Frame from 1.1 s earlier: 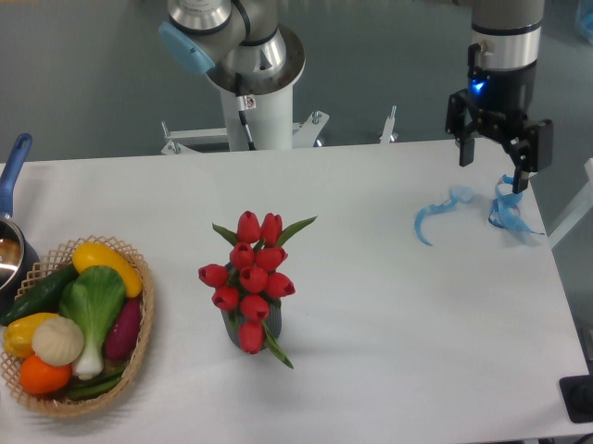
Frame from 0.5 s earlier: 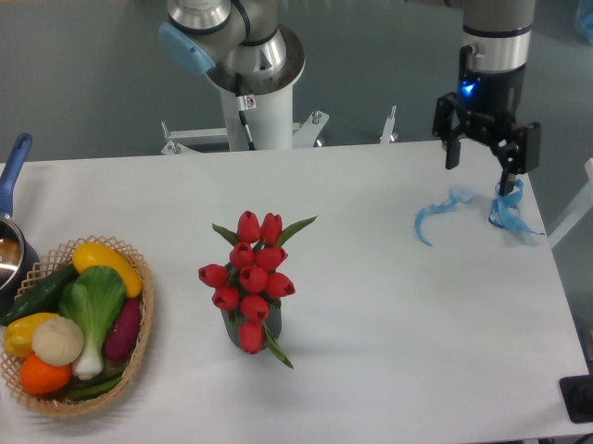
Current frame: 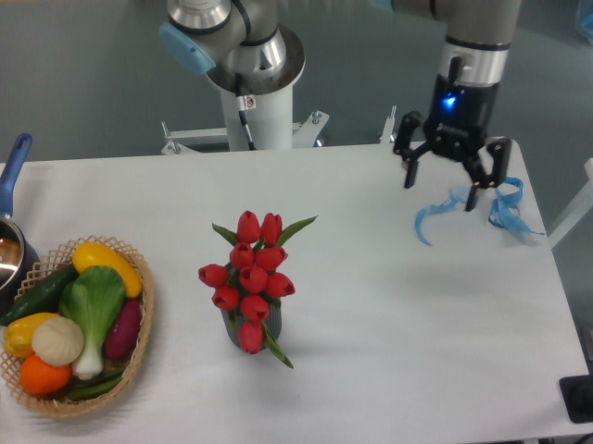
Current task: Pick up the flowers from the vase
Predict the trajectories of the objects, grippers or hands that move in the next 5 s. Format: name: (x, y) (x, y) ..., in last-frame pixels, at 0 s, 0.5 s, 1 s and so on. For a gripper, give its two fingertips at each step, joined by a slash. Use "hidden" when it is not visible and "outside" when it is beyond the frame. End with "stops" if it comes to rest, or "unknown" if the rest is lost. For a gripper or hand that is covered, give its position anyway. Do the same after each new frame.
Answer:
gripper: (470, 204)/(413, 185) (363, 232)/(316, 203) (297, 247)/(251, 210) (287, 265)/(244, 228) (286, 280)/(244, 242) (270, 292)/(231, 252) (272, 298)/(233, 257) (278, 301)/(238, 261) (278, 302)/(239, 264) (266, 299)/(243, 275) (267, 296)/(246, 275)

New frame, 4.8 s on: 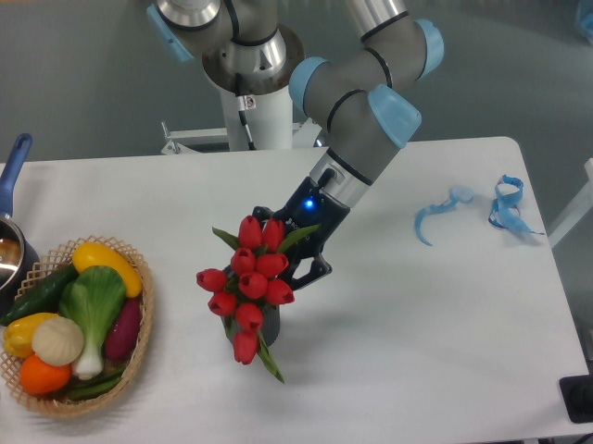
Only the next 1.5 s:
red tulip bouquet: (251, 284) (242, 261) (236, 229) (238, 193)
gripper: (266, 298)/(244, 277) (263, 279)/(239, 259) (256, 253)/(227, 232) (255, 226)/(220, 203)

